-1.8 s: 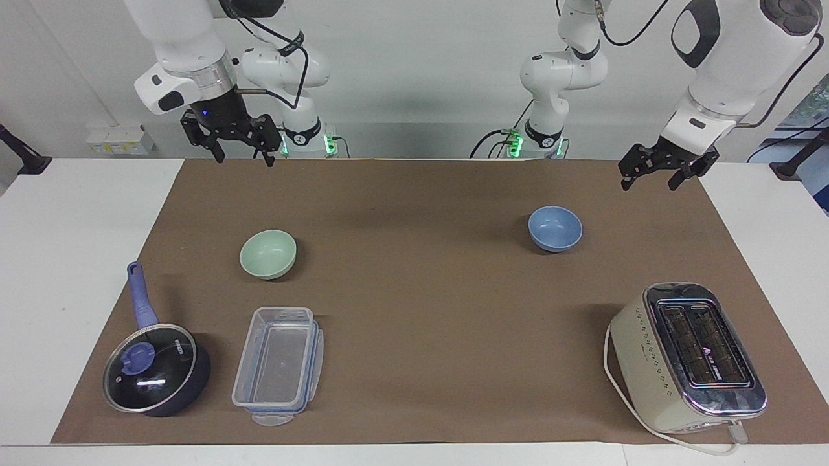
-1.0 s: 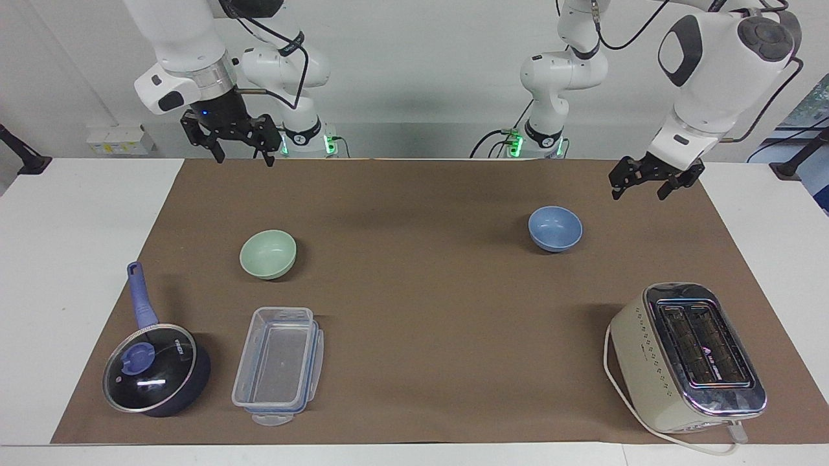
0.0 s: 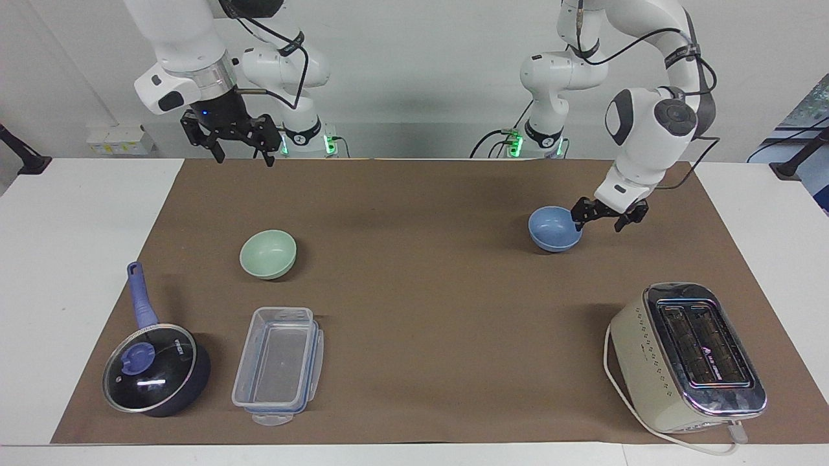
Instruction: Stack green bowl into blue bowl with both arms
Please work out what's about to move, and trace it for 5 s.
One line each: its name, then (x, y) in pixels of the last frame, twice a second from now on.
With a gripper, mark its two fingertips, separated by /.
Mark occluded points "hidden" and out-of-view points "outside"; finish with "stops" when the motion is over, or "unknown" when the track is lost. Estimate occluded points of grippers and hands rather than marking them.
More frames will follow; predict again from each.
blue bowl: (554, 229) (554, 229) (549, 240) (551, 240) (484, 228) (449, 223) (434, 221) stops
robot's left gripper: (577, 230)/(614, 230) (556, 242)/(585, 242) (568, 248)/(572, 248) (569, 245)/(572, 245) (506, 236)/(509, 236) (447, 232)/(452, 233) (460, 240)/(494, 240) (537, 252)/(575, 250) (609, 225)/(651, 225) (630, 191)/(675, 191) (631, 188)/(676, 187)
robot's right gripper: (224, 160)/(270, 164) (224, 160)/(270, 164) (224, 160)/(270, 164) (224, 160)/(270, 164) (224, 160)/(270, 164) (224, 160)/(270, 164) (224, 160)/(270, 164) (223, 160)/(269, 164) (209, 171)/(256, 174) (202, 217)/(247, 218) (218, 256)/(257, 254)

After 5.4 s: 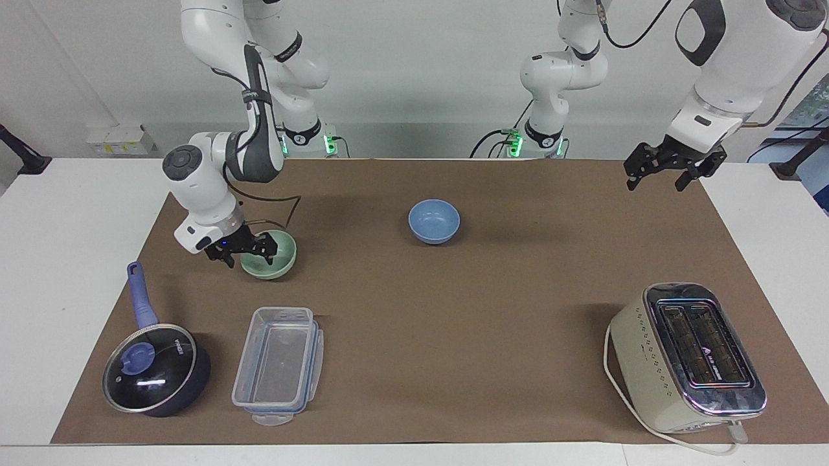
green bowl: (268, 254) (268, 254) (268, 254) (276, 247) (305, 233) (355, 221) (405, 213) (434, 215) stops
robot's right gripper: (234, 265)/(270, 262) (228, 269)/(263, 266) (230, 267)/(258, 264) (245, 256)/(247, 256) (291, 236)/(292, 235) (375, 216)/(376, 215) (404, 212)/(405, 212) (407, 221)/(408, 221) (408, 221)/(409, 221) (410, 219)/(412, 219) (405, 220)/(418, 217)

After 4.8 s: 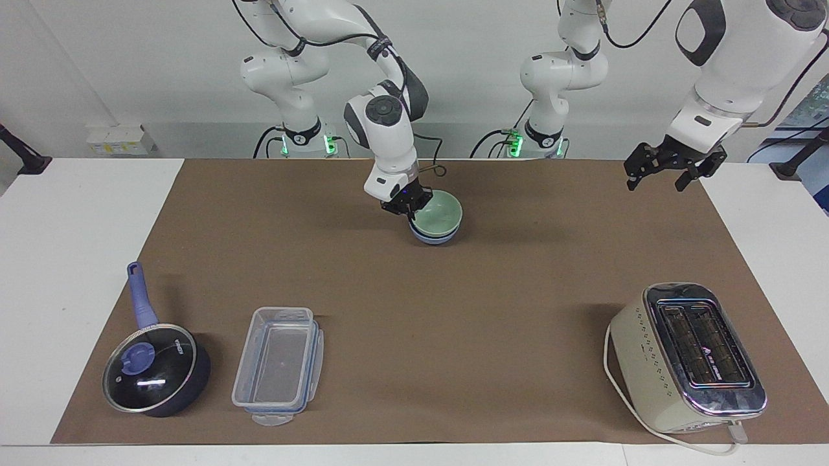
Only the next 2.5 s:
robot's right gripper: (408, 220)/(414, 218) (397, 218)/(422, 212) (310, 206)/(351, 204) (247, 169)/(294, 173) (241, 167)/(287, 172) (241, 167)/(287, 172)

